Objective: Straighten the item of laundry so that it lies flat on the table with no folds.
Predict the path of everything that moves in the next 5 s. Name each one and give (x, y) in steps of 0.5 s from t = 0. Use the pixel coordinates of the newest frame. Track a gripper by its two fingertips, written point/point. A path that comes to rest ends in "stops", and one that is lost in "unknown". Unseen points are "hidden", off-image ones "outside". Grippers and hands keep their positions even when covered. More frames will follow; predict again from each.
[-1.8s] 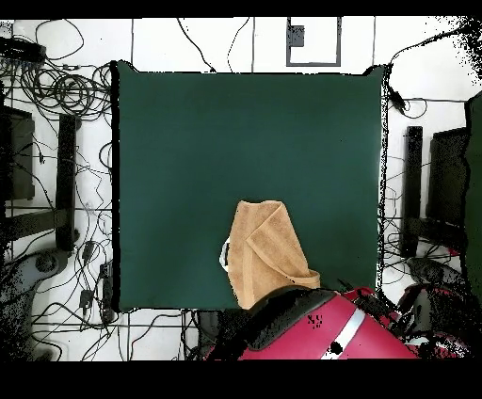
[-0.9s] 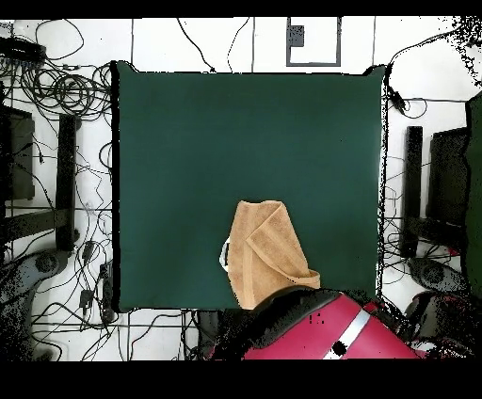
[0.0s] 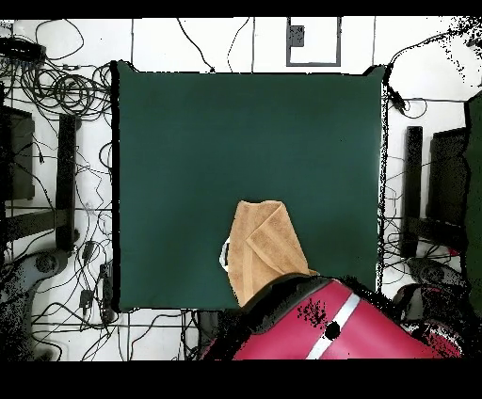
robot gripper: (313, 297)/(325, 289) (305, 294)/(318, 286) (306, 292)/(320, 284) (305, 289)/(319, 282) (302, 287)/(315, 279) (304, 284)/(318, 276) (323, 275)/(337, 270) (342, 265)/(358, 262) (332, 269)/(348, 264) (310, 280)/(323, 272) (311, 278)/(324, 271)

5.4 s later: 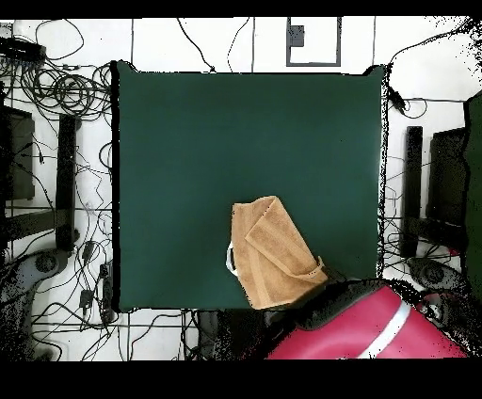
tan towel: (273, 254) (273, 254) (273, 254) (273, 254) (273, 254) (273, 254) (273, 254) (273, 254) (274, 254) (279, 252) (285, 249)
robot gripper: (317, 273)/(330, 267) (340, 260)/(353, 260) (319, 284)/(332, 276) (310, 291)/(322, 282) (306, 292)/(318, 283) (302, 292)/(315, 282) (301, 289)/(314, 280) (300, 284)/(310, 278) (301, 274)/(305, 272) (308, 259)/(311, 257) (321, 247)/(324, 246)

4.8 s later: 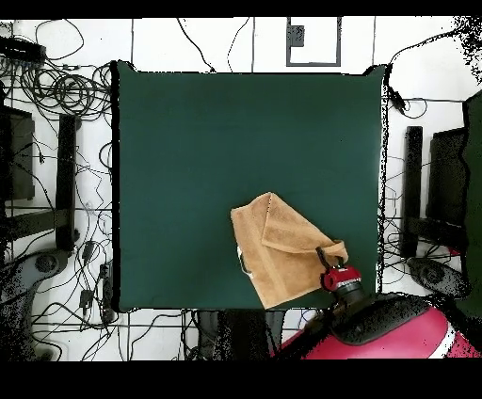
tan towel: (282, 251) (290, 247) (303, 242) (308, 240) (310, 241) (298, 247) (300, 259) (300, 268) (302, 279) (309, 291) (316, 295)
robot gripper: (317, 249)/(320, 248) (326, 243)/(329, 242) (335, 235)/(339, 234) (350, 236)/(354, 235) (351, 239)/(355, 237) (307, 269)/(310, 266) (292, 294)/(295, 292) (292, 305)/(295, 303) (301, 312)/(304, 310) (327, 310)/(330, 308) (344, 303)/(347, 301)

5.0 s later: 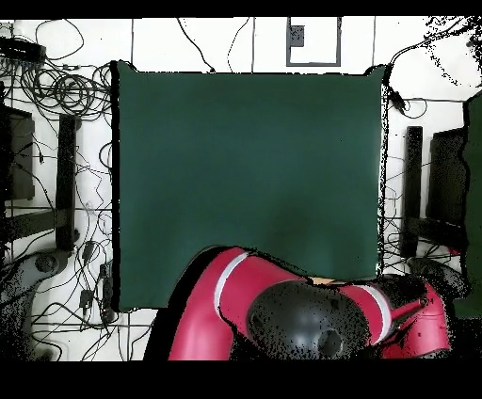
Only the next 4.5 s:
tan towel: (316, 295) (321, 294) (309, 294) (304, 294) (317, 290) (334, 285) (340, 283) (343, 282) (344, 277) (340, 275)
robot gripper: (344, 303)/(347, 301) (356, 294)/(359, 291) (334, 293)/(337, 291) (326, 293)/(329, 291) (355, 289)/(358, 287) (379, 279)/(382, 277) (386, 276)/(389, 274) (387, 271)/(390, 269) (382, 262)/(385, 260) (369, 263)/(373, 261)

